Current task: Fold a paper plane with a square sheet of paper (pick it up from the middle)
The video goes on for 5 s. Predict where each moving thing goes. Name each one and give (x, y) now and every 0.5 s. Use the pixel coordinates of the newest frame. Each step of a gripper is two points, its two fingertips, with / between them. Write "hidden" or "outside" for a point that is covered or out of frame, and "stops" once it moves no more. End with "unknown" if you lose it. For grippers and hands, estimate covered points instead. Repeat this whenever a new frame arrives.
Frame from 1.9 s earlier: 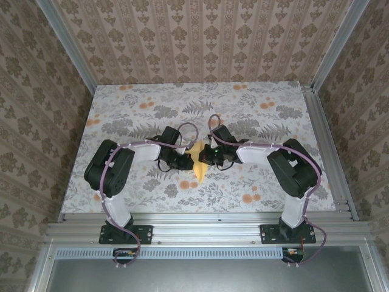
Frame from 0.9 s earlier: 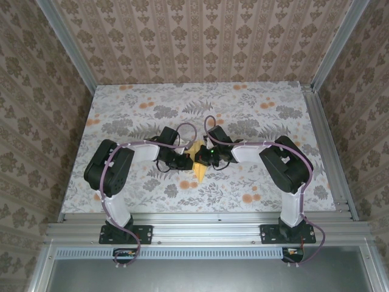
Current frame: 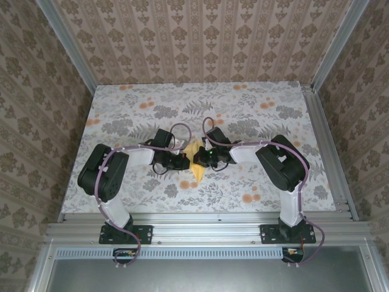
robot's left gripper: (190, 167)/(190, 167) (188, 161)/(188, 161) (187, 160)/(187, 160) (187, 160)/(187, 160) (187, 160)/(187, 160) (187, 160)/(187, 160) (186, 154)/(186, 154) (185, 150)/(185, 150) (188, 153)/(188, 153) (190, 155)/(190, 155) (187, 159)/(187, 159)

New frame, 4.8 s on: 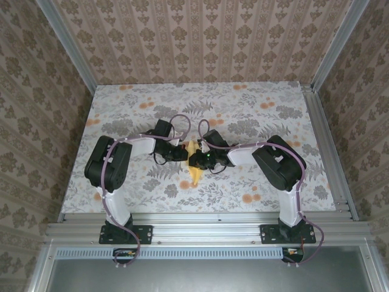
robot's right gripper: (188, 165)/(191, 166) (189, 165)/(191, 166) (192, 171)/(194, 172) (189, 174)/(191, 175) (187, 177)/(189, 178) (186, 179)/(189, 180) (192, 178)/(195, 179) (192, 180)/(195, 181) (190, 178)/(192, 179) (191, 178)/(193, 179) (193, 177)/(195, 178)

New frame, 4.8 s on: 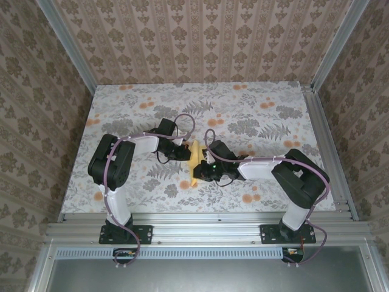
robot's left gripper: (190, 159)/(190, 159) (190, 159)/(190, 159) (190, 159)/(190, 159) (190, 159)/(190, 159) (190, 159)/(190, 159) (190, 159)/(190, 159) (191, 159)/(191, 159) (191, 159)/(191, 159) (191, 159)/(191, 159) (191, 158)/(191, 158) (190, 151)/(192, 151)

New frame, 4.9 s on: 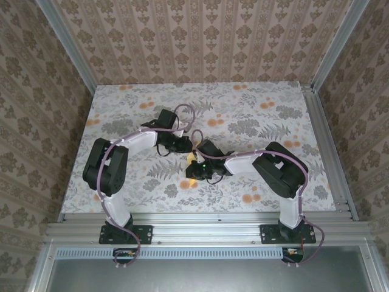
robot's left gripper: (190, 150)/(192, 150) (191, 158)/(192, 158) (193, 163)/(194, 162) (193, 162)/(193, 162) (193, 163)/(193, 163) (193, 163)/(193, 163) (193, 163)/(193, 163) (193, 162)/(193, 162) (193, 162)/(193, 162) (193, 162)/(193, 162) (193, 153)/(194, 153)
robot's right gripper: (186, 177)/(188, 177) (187, 178)/(188, 178) (187, 178)/(189, 178) (188, 178)/(190, 179) (188, 181)/(190, 181) (187, 189)/(189, 190) (197, 177)/(199, 177) (200, 167)/(202, 167) (197, 162)/(198, 163) stops

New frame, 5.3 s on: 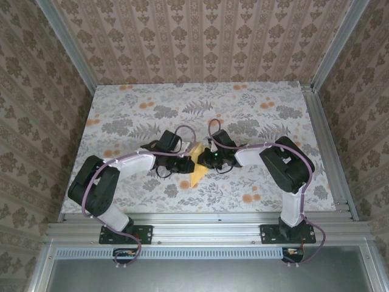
robot's left gripper: (193, 169)/(194, 170) (196, 176)/(196, 176) (195, 177)/(196, 177) (196, 177)/(196, 177) (196, 177)/(196, 177) (196, 177)/(196, 177) (196, 177)/(197, 177) (192, 171)/(195, 171) (187, 169)/(191, 169) (185, 168)/(189, 168) (179, 164)/(185, 164)
robot's right gripper: (197, 163)/(199, 164) (197, 163)/(199, 164) (198, 161)/(199, 162) (200, 154)/(202, 154) (200, 149)/(202, 150) (207, 136)/(208, 137) (210, 139)/(214, 142) (199, 151)/(205, 154) (196, 155)/(203, 158) (191, 156)/(197, 159) (189, 161)/(192, 162)

